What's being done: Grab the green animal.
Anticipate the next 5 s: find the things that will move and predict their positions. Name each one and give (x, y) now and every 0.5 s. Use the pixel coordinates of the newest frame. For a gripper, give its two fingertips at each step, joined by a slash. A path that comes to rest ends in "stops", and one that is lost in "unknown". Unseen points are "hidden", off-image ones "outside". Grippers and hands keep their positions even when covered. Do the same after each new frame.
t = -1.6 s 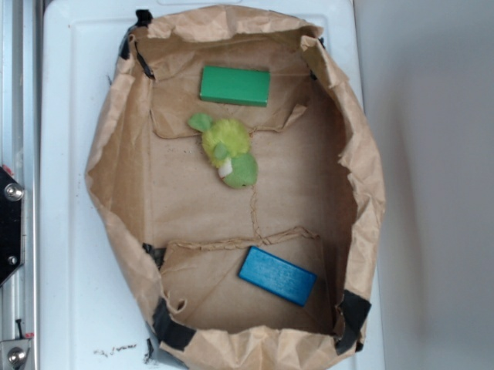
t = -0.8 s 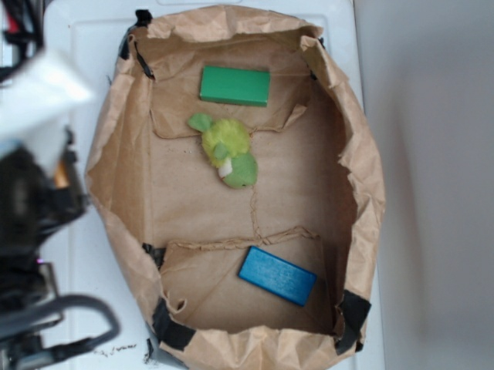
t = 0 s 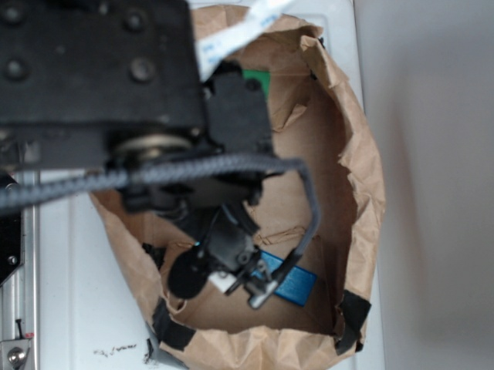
green plush animal: hidden hidden (227, 150) hidden hidden hidden (227, 150) hidden (227, 150) (203, 163) (194, 166)
robot's right gripper: (173, 168)/(230, 247) (214, 150)/(291, 198) (224, 135)/(298, 173) (213, 132)/(287, 168) (205, 128)/(278, 165) (206, 152)/(286, 171) (246, 152)/(325, 154) (253, 146)/(330, 141) (250, 127)/(324, 121) (183, 128)/(254, 124) (170, 134)/(241, 130)

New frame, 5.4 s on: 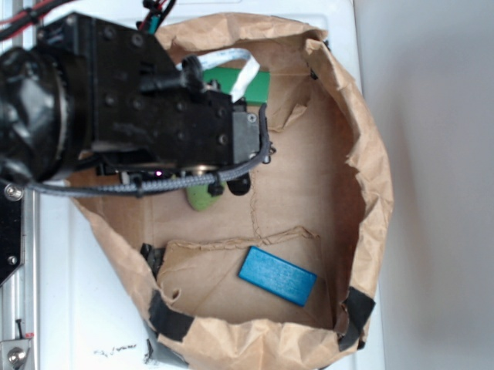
green plush animal: (195, 166) (194, 166) (194, 166) (195, 167) (196, 168) (197, 168) (197, 168) (197, 166) (197, 168) (203, 164) (209, 160)
robot's right gripper: (177, 136)/(248, 129) (175, 148)/(243, 136) (160, 157)/(227, 146) (160, 159)/(227, 148) (160, 156)/(227, 144) (160, 155)/(227, 144) (161, 155)/(228, 143) (187, 158)/(251, 144) (189, 157)/(251, 143) (194, 150)/(241, 149) (215, 131)/(261, 145)

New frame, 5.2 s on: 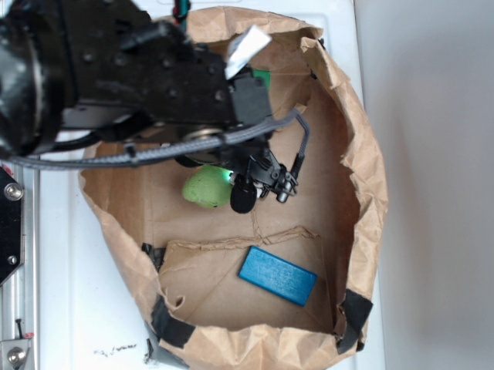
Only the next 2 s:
green plush animal: (211, 158) (201, 171) (201, 174) (217, 173) (223, 175)
robot's right gripper: (231, 125)/(277, 145) (228, 130)/(261, 168) (237, 143)/(260, 189) (256, 157)/(278, 207) (265, 166)/(284, 226)

